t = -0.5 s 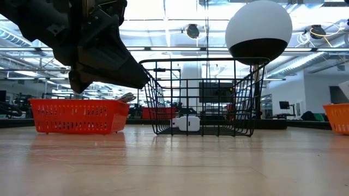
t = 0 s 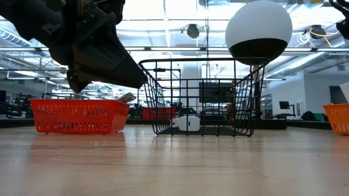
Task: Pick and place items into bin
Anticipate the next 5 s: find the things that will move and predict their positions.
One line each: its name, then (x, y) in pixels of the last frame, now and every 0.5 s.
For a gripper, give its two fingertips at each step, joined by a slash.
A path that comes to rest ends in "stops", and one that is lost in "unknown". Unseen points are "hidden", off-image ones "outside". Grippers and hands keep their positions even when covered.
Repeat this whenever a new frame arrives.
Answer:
left gripper: (77, 92)/(143, 84) (67, 50)/(120, 54) (58, 8)/(96, 25) (59, 32)/(106, 27) (34, 45)/(89, 31) (10, 44)/(60, 25) (6, 41)/(56, 22) (4, 44)/(55, 38) (3, 46)/(53, 51) stops
right gripper: outside outside (306, 13)/(327, 0) (311, 28)/(341, 13) (318, 21)/(348, 10) (317, 21)/(348, 11) (317, 31)/(348, 22) (309, 37)/(345, 30) (302, 42)/(342, 35) stops

